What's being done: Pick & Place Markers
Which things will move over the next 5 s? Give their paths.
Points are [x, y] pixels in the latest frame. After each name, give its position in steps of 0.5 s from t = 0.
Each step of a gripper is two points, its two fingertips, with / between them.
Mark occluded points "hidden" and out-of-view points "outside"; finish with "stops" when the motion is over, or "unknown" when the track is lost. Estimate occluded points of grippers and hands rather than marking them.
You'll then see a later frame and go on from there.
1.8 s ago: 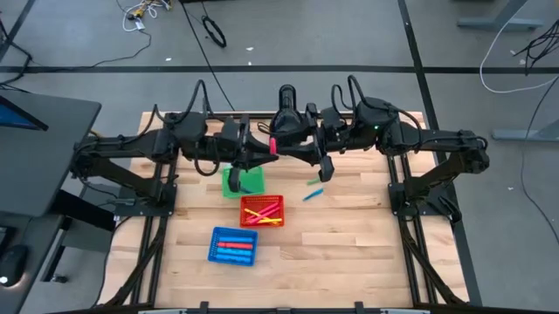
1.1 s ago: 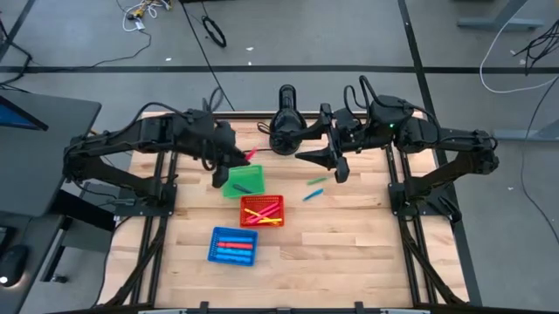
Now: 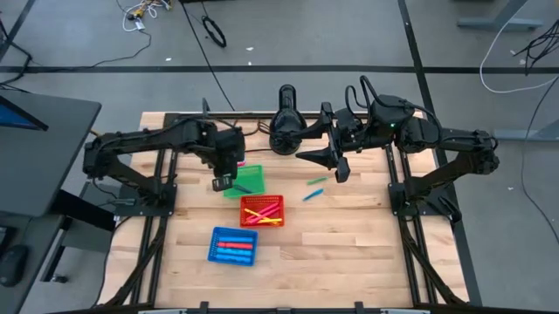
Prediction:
pink marker: [235, 165] hidden hidden hidden hidden [241, 184] stops
robot's left gripper: [229, 168]/[229, 171] [233, 175]/[234, 178] [240, 181]/[240, 183] [236, 179]/[237, 187] [247, 174]/[247, 183] [258, 165]/[258, 175] [249, 142]/[248, 153] [242, 145]/[240, 158] stops
robot's right gripper: [296, 155]/[292, 137] [296, 155]/[292, 138] [296, 155]/[292, 138] [296, 156]/[292, 139] [296, 157]/[292, 140] [296, 158]/[292, 141] [296, 160]/[293, 143] [296, 160]/[293, 143] [296, 161]/[293, 144] [314, 177]/[311, 161] [324, 182]/[321, 167]

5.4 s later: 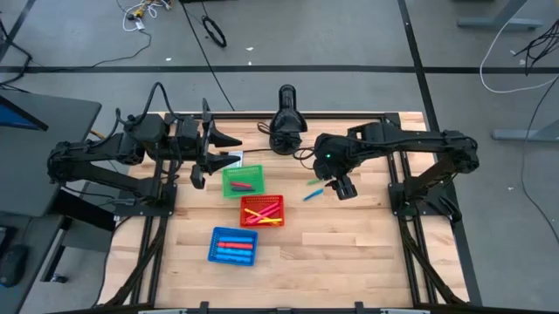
blue marker: [313, 194] [313, 194] hidden hidden hidden hidden hidden hidden [307, 185] [302, 185] [295, 184]
robot's left gripper: [243, 144]/[241, 158] [243, 144]/[241, 158] [243, 144]/[241, 159] [243, 145]/[241, 159] [243, 146]/[241, 160] [243, 146]/[241, 160] [243, 146]/[241, 160] [243, 147]/[241, 161] [243, 147]/[241, 161] [253, 154]/[251, 168] [265, 165]/[263, 179]
robot's right gripper: [327, 185]/[323, 172] [321, 192]/[315, 180] [320, 198]/[313, 187] [319, 197]/[313, 187] [314, 197]/[309, 189] [313, 196]/[310, 191] [312, 194]/[312, 193] [319, 192]/[319, 191] [315, 190]/[314, 190] [299, 182]/[299, 181] [296, 186]/[295, 185]

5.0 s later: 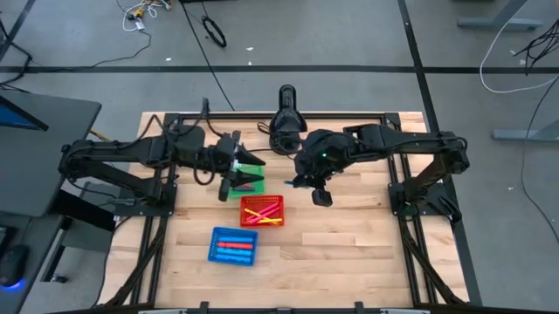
blue marker: [295, 184] [293, 182] [292, 182] [289, 185] [288, 185] [289, 184] [288, 185] [279, 185] [264, 169] [251, 165] [242, 169]
robot's left gripper: [265, 165]/[263, 179] [277, 173]/[276, 186] [281, 173]/[282, 186] [282, 177]/[282, 190] [281, 179]/[281, 189] [281, 182]/[281, 184] [281, 182]/[281, 184] [276, 184]/[276, 186] [256, 168]/[256, 170] [239, 157]/[240, 160] [233, 163]/[233, 165]
robot's right gripper: [296, 186]/[295, 185] [292, 183]/[292, 183] [291, 183]/[291, 182] [288, 185]/[288, 185] [287, 186]/[287, 185] [287, 186]/[287, 185] [287, 188]/[287, 184] [289, 192]/[287, 181] [291, 192]/[289, 179] [292, 191]/[290, 178] [288, 190]/[285, 177]

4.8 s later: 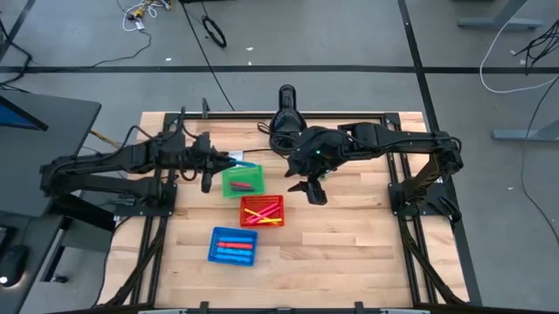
blue marker: [245, 163] [240, 175] [240, 179] [241, 183] [240, 185] stops
robot's left gripper: [235, 161]/[236, 163] [233, 173]/[233, 175] [230, 180]/[230, 182] [233, 181]/[234, 182] [237, 181]/[238, 185] [238, 177]/[239, 187] [249, 164]/[250, 175] [251, 161]/[253, 172] [254, 162]/[254, 173] [255, 155]/[256, 168] [255, 157]/[256, 169]
robot's right gripper: [290, 191]/[287, 178] [288, 190]/[285, 177] [285, 189]/[282, 176] [282, 189]/[280, 175] [282, 189]/[280, 176] [283, 189]/[280, 176] [293, 184]/[292, 171] [316, 166]/[314, 146] [324, 161]/[321, 141] [323, 173]/[320, 156] [319, 175]/[318, 159]

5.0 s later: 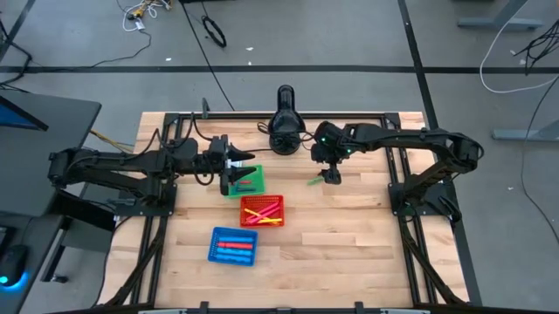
green marker: [317, 181] [317, 181] [317, 181] [317, 181] [317, 181] [317, 181] [317, 178] [324, 186] [313, 179] [309, 165] [295, 151]
robot's right gripper: [319, 175]/[318, 158] [323, 165]/[325, 150] [329, 171]/[331, 157] [325, 180]/[324, 165] [325, 187]/[323, 172] [325, 186]/[323, 175] [325, 181]/[325, 181] [330, 188]/[330, 188] [317, 183]/[317, 183] [311, 171]/[311, 170] [301, 158]/[301, 158]

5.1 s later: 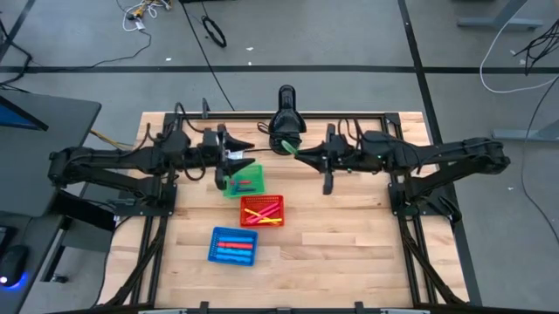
green marker: [291, 148] [265, 143] [264, 141] [257, 144] [244, 151] [239, 155] [234, 159] [230, 162] hidden hidden [245, 188]
robot's left gripper: [255, 147]/[256, 161] [267, 134]/[267, 149] [274, 144]/[274, 152] [269, 137]/[269, 139] [248, 157]/[249, 159] [234, 163]/[235, 166] [234, 166]/[234, 169] [235, 170]/[235, 173] [237, 177]/[237, 179] [241, 174]/[242, 177] [240, 180]/[241, 182]
robot's right gripper: [296, 156]/[296, 156] [270, 148]/[271, 148] [270, 149]/[270, 149] [286, 149]/[288, 139] [361, 140]/[361, 129] [386, 149]/[386, 139] [385, 159]/[385, 149] [368, 160]/[369, 152] [356, 164]/[357, 157] [353, 167]/[354, 161] [353, 168]/[353, 162]

